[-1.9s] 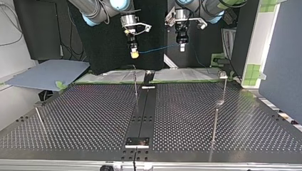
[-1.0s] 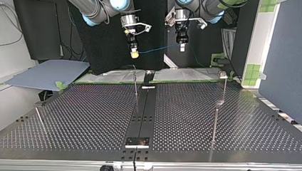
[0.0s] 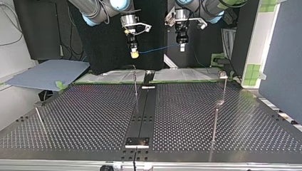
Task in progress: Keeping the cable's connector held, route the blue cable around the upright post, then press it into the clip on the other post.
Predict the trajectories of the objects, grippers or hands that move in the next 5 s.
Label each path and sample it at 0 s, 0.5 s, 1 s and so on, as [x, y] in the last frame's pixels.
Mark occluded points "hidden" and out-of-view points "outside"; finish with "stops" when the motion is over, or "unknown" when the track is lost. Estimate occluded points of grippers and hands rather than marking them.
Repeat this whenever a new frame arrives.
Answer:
robot's left gripper: [182, 49] [182, 49] [182, 49] [182, 49] [182, 49] [182, 49] [182, 50] [182, 50] [183, 45] [184, 43] [183, 47]
robot's right gripper: [135, 54] [135, 54] [135, 54] [135, 54] [135, 54] [135, 54] [135, 54] [135, 54] [135, 50] [134, 47] [137, 58]

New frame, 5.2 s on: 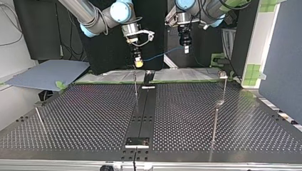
blue cable with connector: [175, 49] [175, 60] [176, 67] [181, 76] [190, 89] [195, 103] [196, 118] [195, 128] [194, 128] [193, 126] [193, 124]
robot's left gripper: [186, 51] [190, 65] [197, 70] [209, 82] [230, 96] [247, 118] [249, 132] [253, 134] [247, 136] [234, 135] [228, 131]
robot's right gripper: [139, 62] [136, 71] [136, 75] [143, 83] [146, 94] [148, 107] [149, 116] [143, 133] [143, 130] [143, 122] [144, 114]

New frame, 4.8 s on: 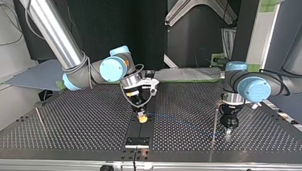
blue cable with connector: [193, 125] [194, 124] [193, 123] [190, 117] [187, 109] [187, 103] [187, 102] [186, 101] [186, 99] [185, 97] [183, 96]
robot's left gripper: [227, 132] [231, 129] [223, 129] [218, 127] [216, 126] [216, 124] stops
robot's right gripper: [144, 116] [144, 114] [145, 112] [146, 99] [145, 87] [147, 74] [145, 67] [143, 59] [136, 57] [131, 54] [128, 55]

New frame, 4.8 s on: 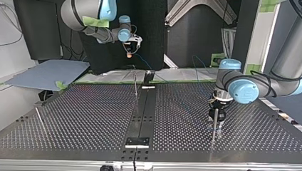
blue cable with connector: [184, 96] [183, 95] [183, 93] [183, 91] stops
robot's left gripper: [215, 123] [215, 123] [215, 123] [216, 123] [216, 123] [218, 121] [226, 123] [222, 123] [222, 116] [217, 114] [220, 106]
robot's right gripper: [130, 54] [125, 57] [119, 56] [117, 58] [115, 60] stops

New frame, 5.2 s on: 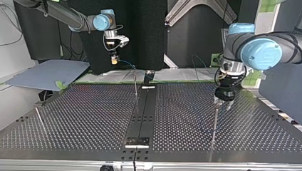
robot's left gripper: [223, 105] [233, 102] [230, 104] [216, 98] [220, 105] [223, 105] [229, 105] [224, 105] [207, 118] [189, 116] [190, 114]

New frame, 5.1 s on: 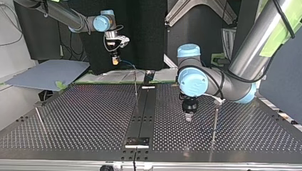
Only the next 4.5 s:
robot's left gripper: [190, 115] [195, 117] [197, 115] [194, 109] [193, 106] [191, 102] [187, 95] [181, 88] [175, 86] [170, 84]

